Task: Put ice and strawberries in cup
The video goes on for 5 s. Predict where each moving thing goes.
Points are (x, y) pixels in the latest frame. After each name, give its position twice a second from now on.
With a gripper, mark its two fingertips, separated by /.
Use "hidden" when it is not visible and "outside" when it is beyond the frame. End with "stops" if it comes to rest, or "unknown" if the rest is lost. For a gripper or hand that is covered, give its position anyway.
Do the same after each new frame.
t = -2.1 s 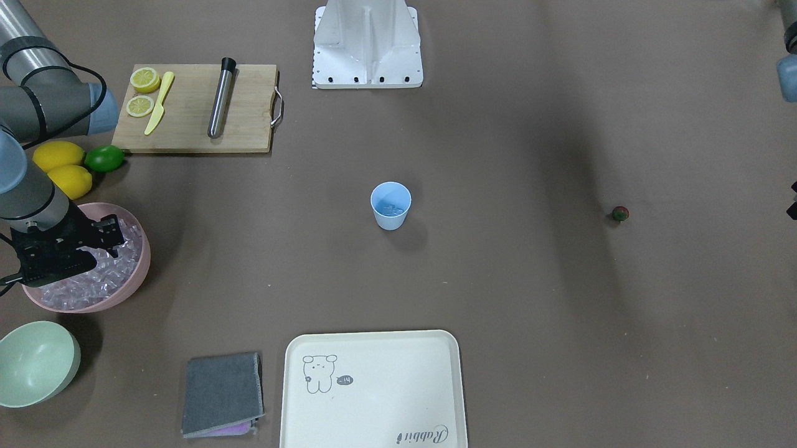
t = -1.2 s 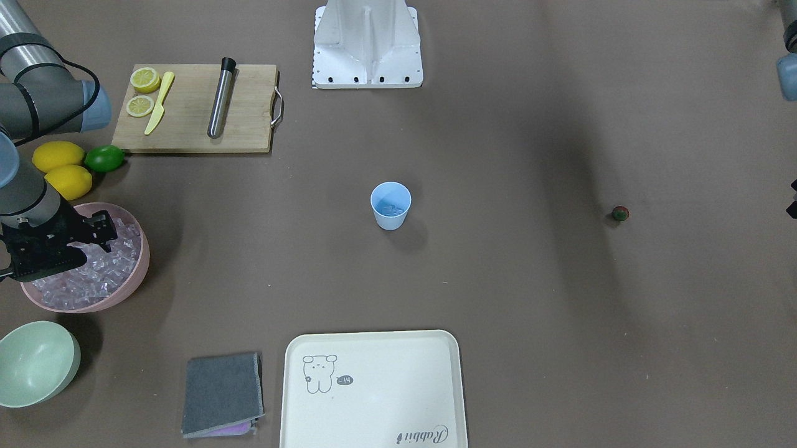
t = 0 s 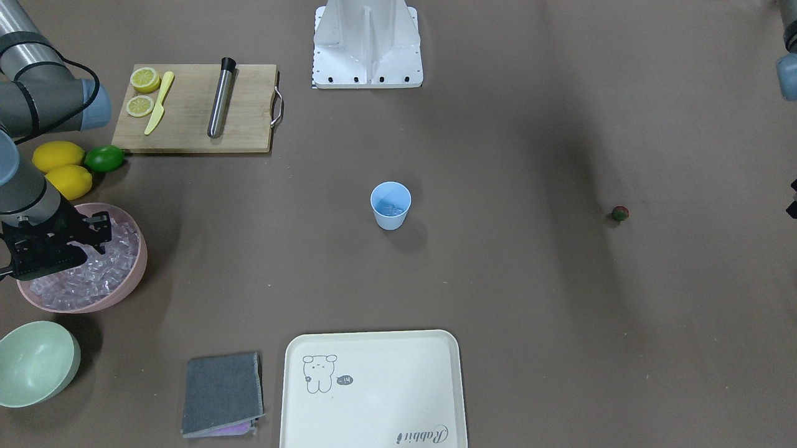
clear ice cube: (98, 254) (98, 254) (97, 254) (95, 254) (96, 251) (136, 244) (233, 216) (326, 187) (368, 187) (390, 191) (392, 199)
robot's left gripper: outside/(792, 218) outside/(792, 218) outside/(792, 218) outside/(792, 218) outside/(791, 215) outside/(791, 214) outside/(784, 215) outside/(775, 216) stops
robot's right gripper: (101, 250)/(74, 258) (102, 250)/(76, 258) (100, 251)/(87, 256) (97, 252)/(83, 256) (94, 250)/(80, 254) (132, 246)/(117, 250) (241, 216)/(227, 218) (355, 170)/(342, 171) (395, 174)/(383, 176) (396, 198)/(384, 199) (398, 199)/(386, 200)

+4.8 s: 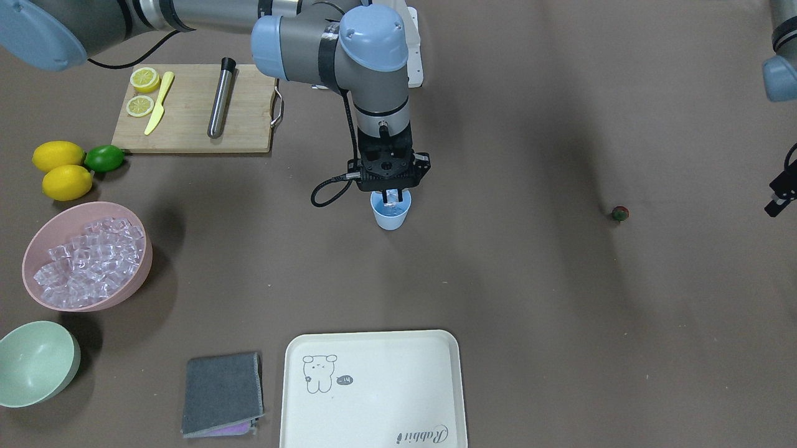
robot's left gripper: outside/(770, 216) outside/(767, 217) outside/(763, 218) outside/(761, 227) (790, 235)/(743, 229) (732, 232)/(687, 223) (685, 237)/(641, 228) (664, 235)/(622, 226) (649, 232)/(609, 223) (646, 227)/(607, 218) (643, 224)/(610, 217)
robot's right gripper: (398, 200)/(386, 201) (397, 197)/(385, 198) (403, 196)/(376, 199) (382, 215)/(330, 221) (232, 272)/(172, 284) (58, 277)/outside outside outside outside (4, 208)/outside (6, 207)/outside

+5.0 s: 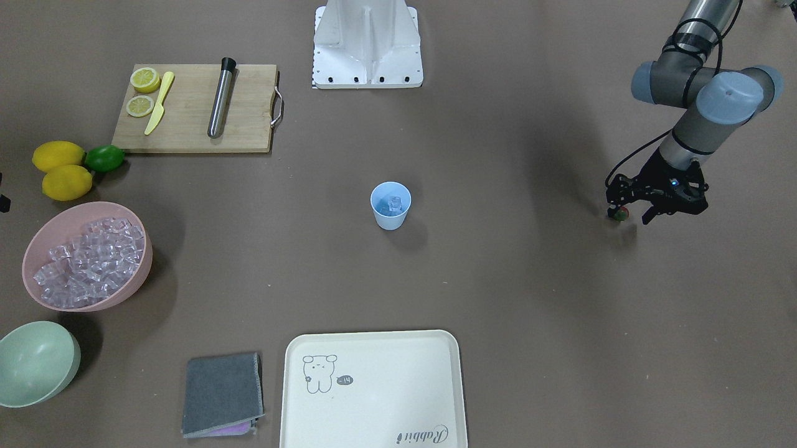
red strawberry with green top: (619, 214) (614, 208) (608, 201) (581, 195) (490, 190) (443, 184) (402, 178) (388, 184) (388, 196) (387, 208) (387, 213)
robot's left gripper: (643, 224)/(609, 217) (631, 224)/(616, 220) (626, 218)/(613, 215) (598, 204)/(582, 201) (503, 199)/(485, 196) (418, 178)/(402, 175) (395, 180)/(380, 177) (399, 192)/(384, 190) (398, 199)/(383, 196) (411, 198)/(366, 188) (471, 210)/(422, 202)

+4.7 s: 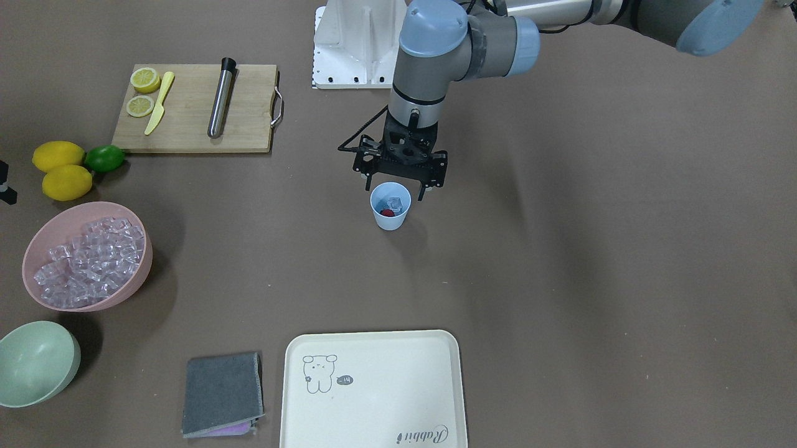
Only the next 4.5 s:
robot's left gripper: (419, 200)/(372, 191) (516, 219)/(465, 210) (692, 252)/(635, 242) outside outside outside outside outside outside outside
robot's right gripper: (12, 200)/outside (13, 201)/outside (15, 204)/outside (15, 212)/outside (13, 219)/outside outside outside outside outside outside

